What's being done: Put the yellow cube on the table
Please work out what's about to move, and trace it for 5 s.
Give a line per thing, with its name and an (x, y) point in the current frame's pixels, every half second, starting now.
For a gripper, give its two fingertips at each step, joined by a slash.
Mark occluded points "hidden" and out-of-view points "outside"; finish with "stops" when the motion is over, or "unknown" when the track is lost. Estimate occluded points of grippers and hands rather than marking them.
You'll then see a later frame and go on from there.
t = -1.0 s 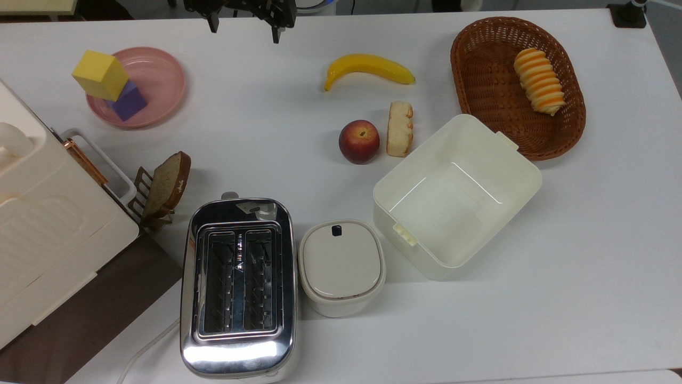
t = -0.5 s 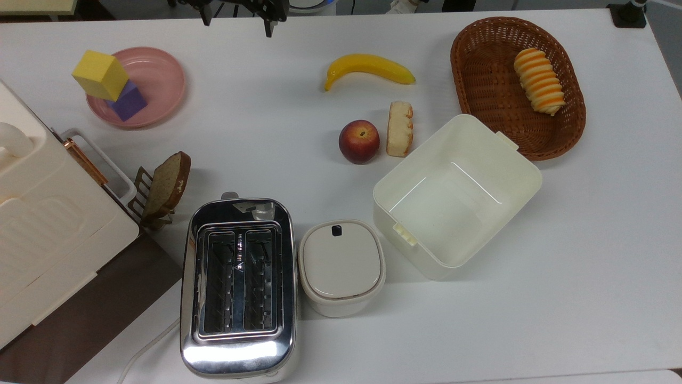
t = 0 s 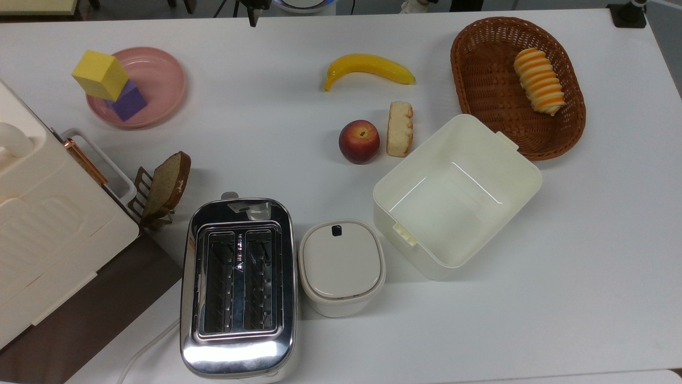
yellow cube: (101, 76) (101, 76) (101, 76) (101, 76) (101, 76) (101, 76) (101, 76) (101, 76) (101, 76) (103, 75) (132, 72)
gripper: (195, 9)/(251, 20) (196, 9)/(253, 20) (200, 9)/(257, 20) (184, 11)/(240, 24) (180, 10)/(236, 23) (157, 12)/(212, 27) outside/(155, 11) (79, 18)/(126, 31) (66, 48)/(110, 60) (76, 66)/(117, 76) (120, 62)/(148, 65)

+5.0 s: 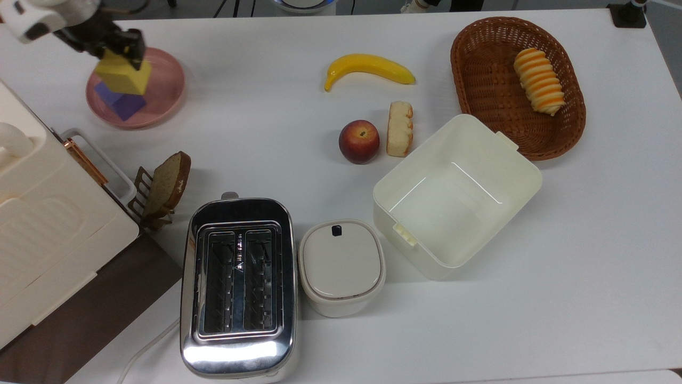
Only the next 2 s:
yellow cube: (123, 71) (230, 84) (272, 133) (287, 121) (287, 121)
gripper: (114, 63)/(142, 66) (219, 76)/(249, 79) (242, 111)/(284, 116) (242, 88)/(294, 93) (221, 16)/(280, 23)

